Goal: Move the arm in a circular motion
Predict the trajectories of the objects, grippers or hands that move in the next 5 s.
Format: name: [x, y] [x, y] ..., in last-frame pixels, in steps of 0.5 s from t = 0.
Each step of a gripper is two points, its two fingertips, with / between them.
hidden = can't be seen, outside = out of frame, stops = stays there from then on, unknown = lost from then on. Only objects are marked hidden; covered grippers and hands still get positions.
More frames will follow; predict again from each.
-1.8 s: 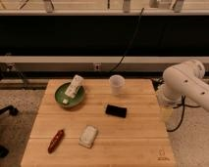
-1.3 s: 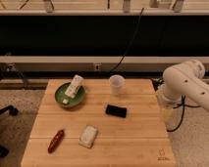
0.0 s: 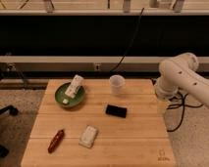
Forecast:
robot's right gripper: [159, 114]/[154, 91] [156, 108]/[150, 87] [147, 101]/[140, 82] [141, 99]/[133, 80] [128, 101]/[119, 82] [121, 104]/[110, 85] [116, 107]/[104, 88] [116, 110]/[103, 91] [119, 113]/[105, 93] [122, 118]/[108, 97] [129, 122]/[115, 100]

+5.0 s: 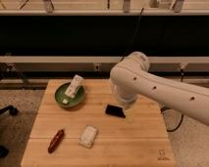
robot's right gripper: [129, 122]/[115, 100] [136, 123]/[122, 100] [147, 124]/[134, 100] [154, 121]/[142, 97] [155, 116]/[145, 94] [153, 111]/[143, 90] [146, 104]/[136, 84] [141, 100]/[130, 82] [132, 101]/[121, 83] [121, 104]/[109, 86] [119, 109]/[106, 90]

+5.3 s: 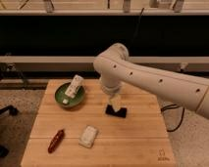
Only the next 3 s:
robot's right gripper: [116, 112]/[102, 93] [118, 119]/[103, 99] [120, 121]/[105, 100] [127, 126]/[112, 103] [140, 127]/[126, 103] [149, 125]/[136, 101] [152, 120]/[141, 97]

